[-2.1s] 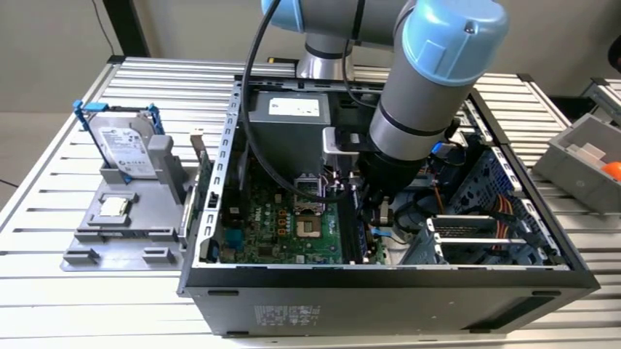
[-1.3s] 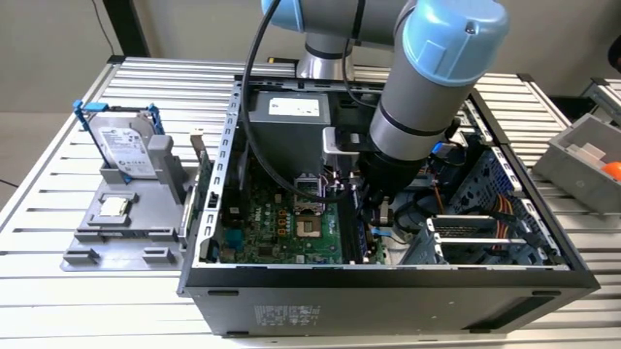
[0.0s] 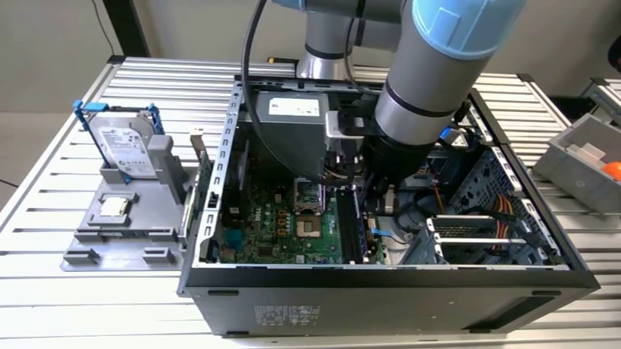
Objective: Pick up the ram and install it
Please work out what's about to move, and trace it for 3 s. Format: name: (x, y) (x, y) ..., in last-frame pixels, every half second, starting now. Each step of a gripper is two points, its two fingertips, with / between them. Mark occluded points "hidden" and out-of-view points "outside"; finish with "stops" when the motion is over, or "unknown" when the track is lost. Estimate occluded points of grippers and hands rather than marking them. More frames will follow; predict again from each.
gripper: (365, 207)/(365, 207) (367, 203)/(367, 203) (368, 200)/(368, 200) (369, 197)/(369, 197) (371, 191)/(371, 191) (372, 188)/(372, 188) (374, 184)/(374, 184)

